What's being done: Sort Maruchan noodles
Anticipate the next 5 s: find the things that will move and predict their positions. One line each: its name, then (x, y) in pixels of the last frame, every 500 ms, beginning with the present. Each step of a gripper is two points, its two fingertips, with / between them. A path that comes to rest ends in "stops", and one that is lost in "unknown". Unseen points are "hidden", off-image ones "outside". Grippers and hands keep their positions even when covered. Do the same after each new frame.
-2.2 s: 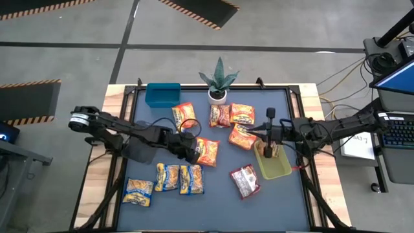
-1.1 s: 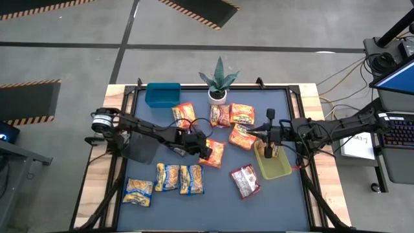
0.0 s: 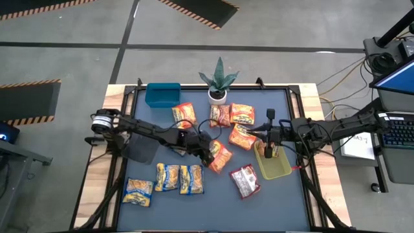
orange Maruchan noodle packet: (218, 156) (215, 152) (204, 138) (186, 116) (175, 102) (163, 87) (158, 84) (163, 86) (177, 83) (201, 99) (209, 107)
robot's left gripper: (209, 151)/(210, 153) (208, 148)/(208, 148) (196, 138)/(196, 138) (180, 120)/(180, 120) (160, 98)/(160, 98) (153, 87)/(153, 87) (152, 82)/(152, 82) (155, 81)/(155, 81) (168, 84)/(168, 84) (187, 101)/(187, 101) (196, 118)/(196, 118)
robot's right gripper: (246, 132)/(246, 132) (246, 132)/(246, 132) (246, 132)/(246, 132) (246, 132)/(246, 132) (246, 132)/(246, 131) (246, 131)/(246, 131) (246, 131)/(246, 131) (246, 131)/(246, 131) (246, 131)/(246, 131) (243, 129)/(243, 128) (233, 126)/(233, 120)

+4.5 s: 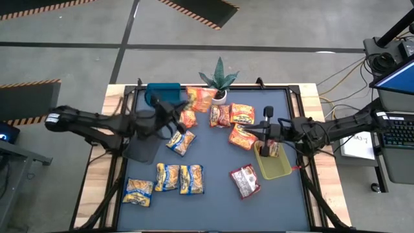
orange Maruchan noodle packet: (201, 99) (209, 107) (216, 116) (218, 117) (218, 118) (217, 123) (217, 128) (217, 130) (216, 130) (215, 128) (205, 117)
robot's left gripper: (187, 101)/(187, 101) (196, 118)/(196, 118) (204, 120)/(204, 120) (205, 120)/(205, 120) (205, 119)/(207, 122) (200, 123)/(205, 134) (205, 125)/(208, 138) (218, 123)/(221, 135) (218, 125)/(220, 133) (218, 125)/(220, 131) (204, 114)/(207, 119)
robot's right gripper: (243, 129)/(243, 128) (233, 126)/(233, 120) (224, 127)/(226, 114) (222, 125)/(223, 116) (221, 123)/(221, 120) (223, 127)/(223, 124) (225, 134)/(224, 131) (225, 134)/(224, 131) (225, 134)/(225, 131) (225, 134)/(225, 128) (232, 134)/(232, 122)

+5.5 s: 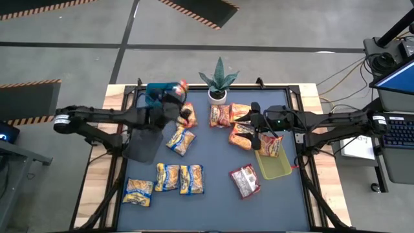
orange Maruchan noodle packet: (180, 90) (168, 91) (156, 91) (153, 92) (152, 93) (151, 93) (150, 93) stops
robot's left gripper: (176, 89)/(181, 92) (154, 78)/(158, 79) (151, 83)/(156, 84) (149, 88)/(153, 88) (148, 89)/(153, 89) (147, 91)/(153, 92) (143, 92)/(151, 93) (140, 91)/(149, 92) (138, 88)/(147, 90) (142, 86)/(152, 88) (172, 121)/(180, 128)

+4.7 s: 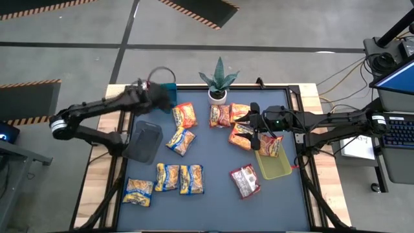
orange Maruchan noodle packet: (184, 116) (184, 116) (184, 116) (184, 116) (184, 116) (184, 116) (185, 117) (191, 122) (196, 126) stops
robot's left gripper: (153, 96)/(162, 99) (179, 136)/(185, 145) (184, 148)/(186, 157) (173, 137)/(173, 138) (161, 121)/(161, 121) (162, 122)/(162, 122) (163, 123)/(163, 123) (163, 123)/(163, 123) (165, 126)/(165, 126) (171, 138)/(171, 138) (180, 152)/(180, 152)
robot's right gripper: (235, 134)/(235, 122) (234, 134)/(235, 122) (224, 139)/(225, 130) (210, 129)/(210, 126) (192, 121)/(192, 121) (188, 116)/(188, 116) (184, 117)/(184, 117) (190, 127)/(190, 127) (196, 132)/(196, 132) (210, 145)/(210, 145) (211, 141)/(211, 141)

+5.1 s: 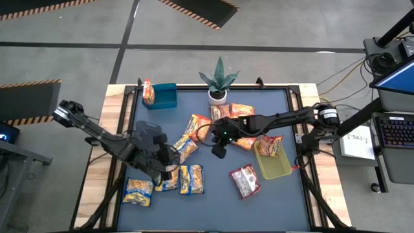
blue and yellow pasta bag: (182, 149) (182, 149) (182, 149) (182, 149) (182, 149) (182, 148) (183, 146) (189, 148) (196, 150) (201, 144) (203, 144)
robot's left gripper: (181, 155)/(181, 155) (181, 160)/(181, 160) (184, 147)/(185, 152) (183, 137)/(185, 146) (182, 134)/(185, 140) (181, 134)/(183, 140) (183, 136)/(185, 138) (190, 139)/(190, 139) (199, 143)/(199, 143) (202, 137)/(202, 137) (200, 135)/(201, 137)
robot's right gripper: (212, 141)/(212, 141) (213, 144)/(214, 142) (215, 141)/(215, 139) (227, 128)/(227, 126) (239, 128)/(239, 126) stops

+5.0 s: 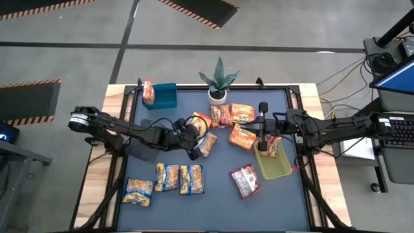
robot's left gripper: (200, 135)/(201, 137) (198, 146)/(199, 149) (194, 150)/(195, 155) (192, 147)/(193, 148) (191, 148)/(192, 150) (193, 148)/(194, 149) (194, 148)/(194, 149) (195, 147)/(196, 149) (196, 147)/(197, 149) (196, 147)/(197, 149) (194, 145)/(195, 149)
robot's right gripper: (240, 127)/(240, 125) (237, 119)/(237, 118) (225, 129)/(226, 126) (212, 134)/(216, 128) (209, 139)/(214, 132) (207, 138)/(212, 131) (206, 139)/(210, 132) (204, 141)/(208, 135) (203, 142)/(206, 137) (202, 144)/(204, 140) (202, 142)/(202, 141)

